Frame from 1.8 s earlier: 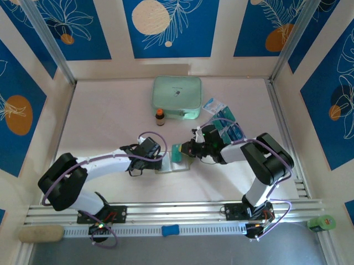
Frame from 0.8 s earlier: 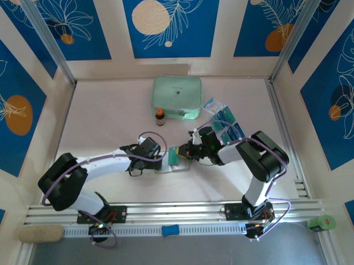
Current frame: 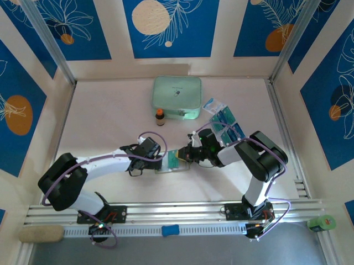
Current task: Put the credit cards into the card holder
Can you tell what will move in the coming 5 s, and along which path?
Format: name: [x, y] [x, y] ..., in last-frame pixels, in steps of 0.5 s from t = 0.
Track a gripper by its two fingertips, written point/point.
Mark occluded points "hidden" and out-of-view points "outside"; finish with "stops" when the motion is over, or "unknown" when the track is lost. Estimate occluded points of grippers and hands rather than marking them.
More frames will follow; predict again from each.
teal credit card: [173, 159] [173, 160] [170, 161] [171, 161] [170, 161] [167, 162] [164, 164] [163, 164] stops
robot's left gripper: [137, 160]/[156, 162] [137, 160]/[156, 162] [137, 160]/[156, 162] [137, 160]/[156, 162] [137, 160]/[156, 162] [137, 160]/[156, 161] [133, 162]/[153, 163] [131, 164]/[151, 165] [131, 164]/[151, 165] [130, 162]/[150, 162] [129, 165]/[148, 165]
robot's right gripper: [176, 155]/[176, 156] [176, 157]/[176, 157] [173, 158]/[173, 158] [174, 155]/[178, 156] [173, 157]/[174, 157] [165, 161]/[165, 161] [168, 156]/[168, 156] [169, 159]/[169, 159] [164, 162]/[164, 162] stops

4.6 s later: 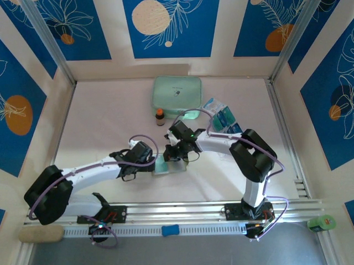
robot's left gripper: [130, 162]/[149, 162] [129, 165]/[148, 165] [129, 165]/[148, 165] [128, 160]/[147, 159] [128, 160]/[147, 159] [130, 158]/[150, 156] [137, 152]/[156, 151] [146, 153]/[165, 154] [148, 155]/[168, 157] [149, 156]/[168, 158] [149, 158]/[168, 160]
robot's right gripper: [166, 160]/[166, 160] [166, 160]/[166, 160] [165, 162]/[165, 162] [163, 163]/[164, 163] [163, 163]/[163, 163] [163, 161]/[163, 161] [176, 147]/[176, 147] [183, 147]/[183, 147] [179, 153]/[180, 153] [178, 156]/[178, 156] [174, 157]/[174, 157]

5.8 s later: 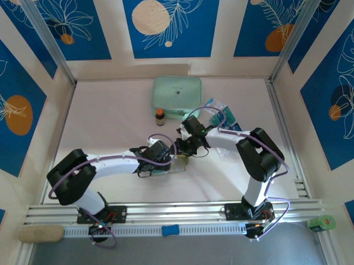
robot's left gripper: [148, 160]/[166, 162] [148, 160]/[166, 162] [148, 161]/[165, 163] [148, 160]/[165, 162] [147, 161]/[164, 163] [144, 156]/[163, 158] [132, 151]/[152, 150] [129, 153]/[149, 152] [131, 157]/[150, 156] [135, 158]/[155, 158] [140, 156]/[159, 156]
robot's right gripper: [172, 153]/[178, 154] [169, 155]/[174, 156] [171, 156]/[176, 157] [171, 156]/[177, 158] [170, 158]/[175, 160] [165, 155]/[170, 157] [154, 156]/[160, 158] [151, 157]/[157, 159] [157, 152]/[163, 154] [183, 131]/[189, 133] [216, 133]/[223, 133]

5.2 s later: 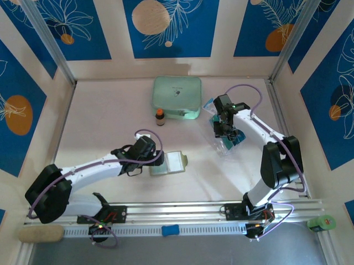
teal credit card: [226, 141] [226, 141] [226, 141] [225, 139] [222, 135] [210, 137] [187, 143] [174, 152] [170, 154] stops
robot's left gripper: [140, 155]/[159, 156] [141, 156]/[160, 156] [141, 155]/[160, 156] [141, 155]/[160, 156] [141, 155]/[160, 156] [141, 156]/[160, 156] [138, 159]/[158, 160] [136, 160]/[155, 162] [133, 162]/[153, 163] stops
robot's right gripper: [220, 135]/[227, 135] [225, 136]/[232, 135] [225, 137]/[230, 137] [226, 137]/[229, 137] [224, 137]/[225, 137] [220, 129]/[220, 129] [187, 142]/[188, 142] [177, 149]/[178, 149] [174, 150]/[174, 150] stops

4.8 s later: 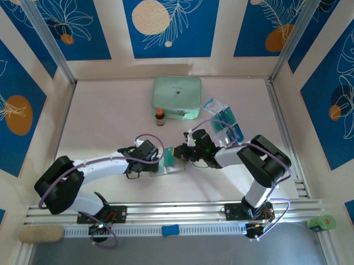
teal credit card: [169, 156] [168, 156] [168, 156] [167, 158] [167, 161] [167, 162] [167, 162] [164, 163] [164, 163] [164, 163] [160, 164]
robot's left gripper: [133, 163]/[153, 164] [133, 163]/[153, 164] [133, 163]/[153, 164] [134, 163]/[153, 164] [134, 163]/[153, 164] [134, 162]/[153, 164] [134, 162]/[153, 164] [134, 162]/[153, 164] [131, 160]/[150, 159] [124, 167]/[144, 166] [125, 168]/[144, 166]
robot's right gripper: [173, 153]/[173, 153] [173, 150]/[173, 150] [172, 152]/[172, 152] [171, 154]/[171, 154] [171, 157]/[171, 157] [172, 159]/[172, 159] [172, 159]/[172, 159] [168, 160]/[169, 160] [168, 159]/[172, 159] [166, 159]/[167, 159] [161, 163]/[161, 163]

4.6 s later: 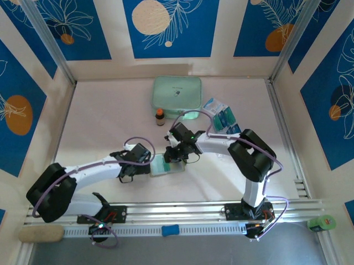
teal credit card: [164, 163] [160, 165] [159, 165] [158, 165] [157, 166] [157, 166] [157, 166] [161, 164] [164, 162] stops
robot's left gripper: [124, 168]/[144, 166] [125, 168]/[144, 166] [125, 167]/[145, 166] [125, 167]/[145, 166] [125, 167]/[145, 166] [125, 167]/[145, 166] [120, 162]/[140, 160] [121, 160]/[141, 157] [126, 160]/[146, 158] [130, 161]/[149, 159] [131, 163]/[151, 162]
robot's right gripper: [166, 161]/[167, 161] [161, 163]/[161, 163] [166, 158]/[166, 158] [166, 160]/[166, 160] [163, 162]/[163, 162] [166, 158]/[166, 158] [180, 151]/[185, 151] [185, 154]/[186, 154] [194, 152]/[197, 153] [185, 149]/[185, 150] [173, 156]/[173, 156]

